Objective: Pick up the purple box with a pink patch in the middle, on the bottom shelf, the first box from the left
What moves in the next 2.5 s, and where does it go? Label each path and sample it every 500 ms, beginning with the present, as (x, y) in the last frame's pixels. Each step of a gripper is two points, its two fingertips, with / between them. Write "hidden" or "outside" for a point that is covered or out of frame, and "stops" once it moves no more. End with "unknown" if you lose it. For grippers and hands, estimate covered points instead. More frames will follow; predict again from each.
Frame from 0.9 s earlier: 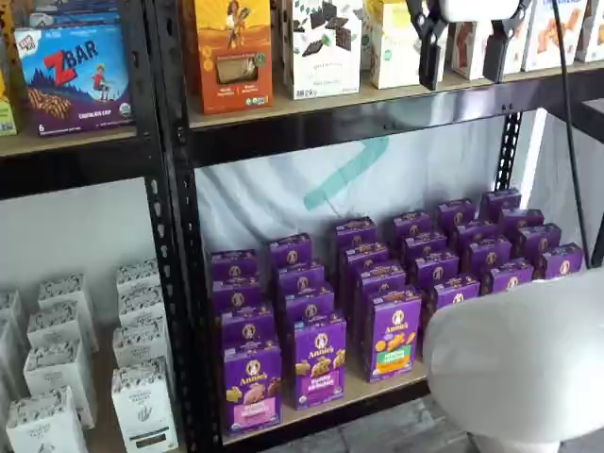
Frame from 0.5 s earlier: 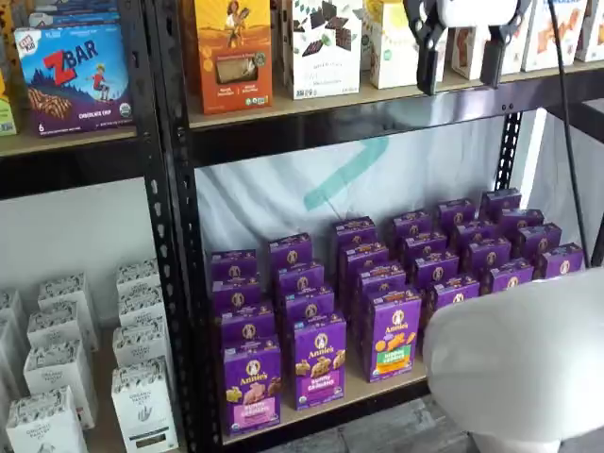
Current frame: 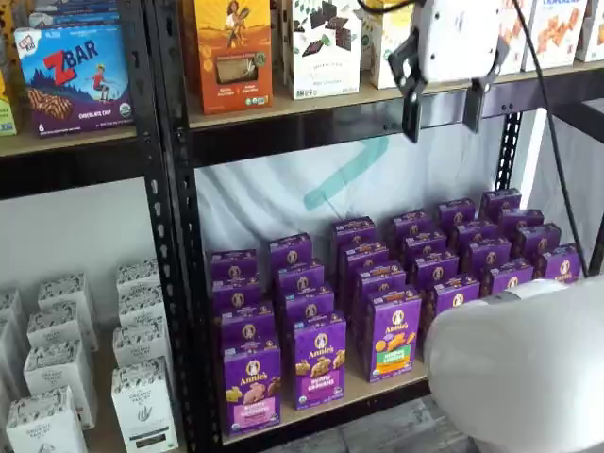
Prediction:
robot gripper: (413, 142)/(475, 133) (383, 201)/(441, 192) (354, 258)/(408, 250) (328, 310)/(379, 300) (314, 345)/(361, 335) (304, 361)/(352, 349)

